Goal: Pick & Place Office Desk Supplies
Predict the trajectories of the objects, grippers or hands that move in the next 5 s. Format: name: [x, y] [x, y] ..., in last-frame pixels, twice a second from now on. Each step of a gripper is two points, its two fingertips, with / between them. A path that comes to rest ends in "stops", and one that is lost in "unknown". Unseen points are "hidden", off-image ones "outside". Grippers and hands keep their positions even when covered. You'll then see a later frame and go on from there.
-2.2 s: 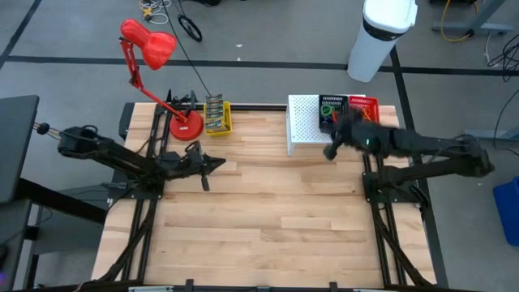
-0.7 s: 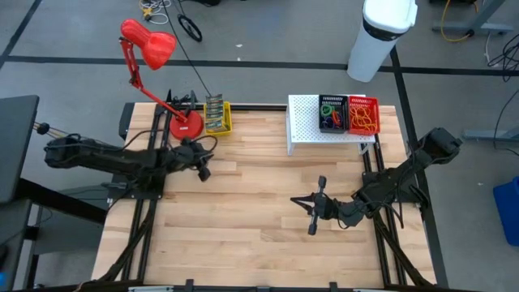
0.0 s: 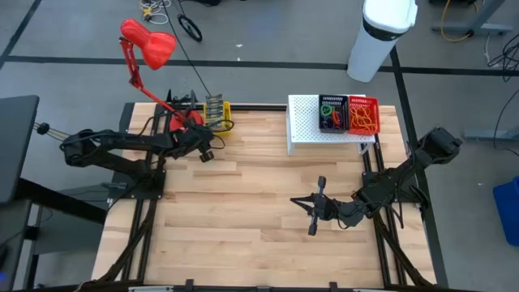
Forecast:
yellow basket with packets: [217, 117] [217, 117] [218, 117] [219, 117] [229, 127] [245, 143] [260, 157] stops
robot's left gripper: [207, 131]/[211, 139] [210, 128]/[213, 135] [210, 129]/[211, 132] [212, 132]/[212, 133] [223, 139]/[224, 140] [237, 162]/[237, 163] [252, 176]/[252, 177] [259, 180]/[259, 185] [257, 200]/[255, 206] [238, 191]/[237, 194] [233, 183]/[233, 186]
robot's right gripper: [290, 200]/[290, 200] [290, 200]/[290, 200] [290, 200]/[290, 200] [290, 200]/[290, 200] [290, 200]/[290, 200] [291, 200]/[291, 200] [290, 201]/[291, 200] [290, 202]/[291, 202] [282, 199]/[283, 199] [268, 187]/[269, 182] [267, 183]/[267, 176]

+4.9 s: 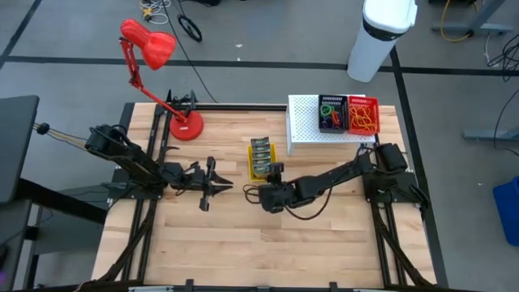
yellow basket with packets: [263, 161] [263, 160] [263, 159] [263, 161] [265, 161] [263, 159] [259, 156] [265, 147] [285, 133] [299, 120] [303, 115]
robot's right gripper: [265, 184]/[265, 177] [268, 181]/[268, 175] [267, 178]/[267, 178] [267, 179]/[267, 178] [268, 179]/[268, 178] [269, 177]/[269, 176] [264, 175]/[264, 174] [270, 166]/[270, 166] [288, 152]/[288, 152] [300, 140]/[300, 139] [305, 133]/[305, 132]

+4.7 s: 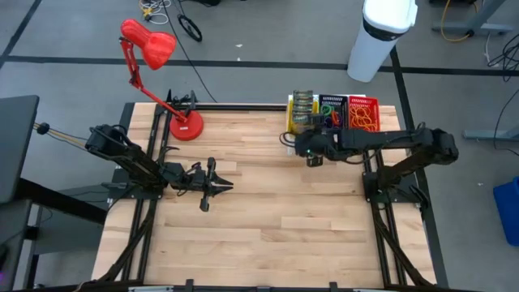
robot's left gripper: [233, 184]/[233, 187] [233, 184]/[233, 187] [233, 185]/[233, 188] [233, 185]/[233, 188] [234, 180]/[234, 183] [226, 171]/[226, 171] [222, 166]/[222, 167] [215, 167]/[215, 167] [209, 153]/[209, 153] [203, 153]/[203, 153] [204, 162]/[204, 162]
robot's right gripper: [304, 135]/[304, 134] [305, 133]/[305, 132] [307, 133]/[307, 131] [307, 134]/[307, 129] [305, 143]/[307, 135] [297, 167]/[297, 167] [316, 171]/[316, 170] [327, 169]/[327, 169] [327, 165]/[327, 165] [328, 158]/[328, 158] [330, 149]/[330, 149]

